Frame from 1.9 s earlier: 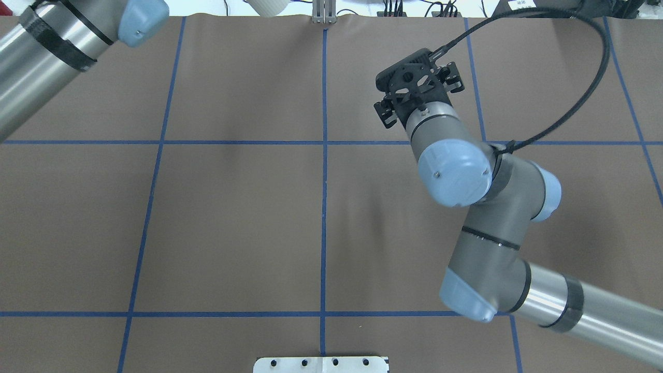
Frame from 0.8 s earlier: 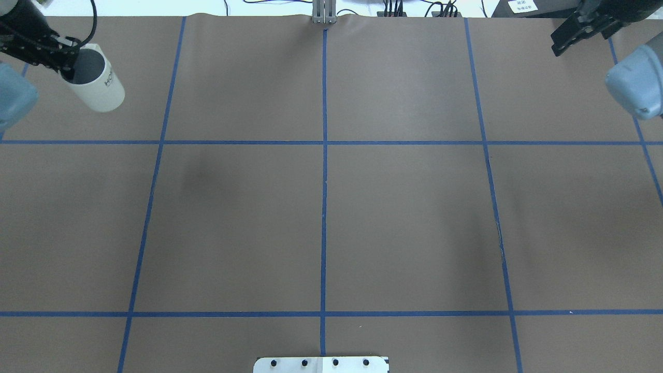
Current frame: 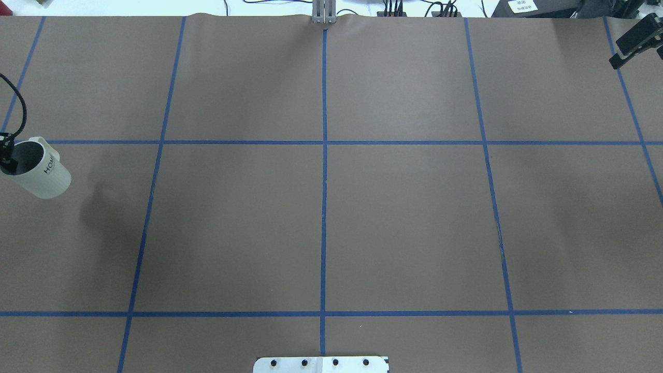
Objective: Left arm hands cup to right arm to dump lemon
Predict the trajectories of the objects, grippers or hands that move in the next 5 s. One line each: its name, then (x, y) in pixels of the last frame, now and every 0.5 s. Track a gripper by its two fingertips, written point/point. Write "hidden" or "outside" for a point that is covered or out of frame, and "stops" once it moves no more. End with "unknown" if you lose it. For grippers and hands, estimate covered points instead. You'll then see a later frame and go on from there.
white mug: (38, 168) (45, 174) (49, 180) (53, 187) (57, 193) stops
robot's left gripper: (13, 167)/(16, 167) (19, 176)/(21, 175) (33, 189)/(36, 188) (12, 194)/(35, 190) outside/(22, 166) outside outside outside stops
robot's right gripper: (613, 66)/(657, 57) (618, 70)/(662, 62) (623, 75)/outside (630, 79)/outside (642, 92)/outside (662, 102)/outside outside outside outside outside outside

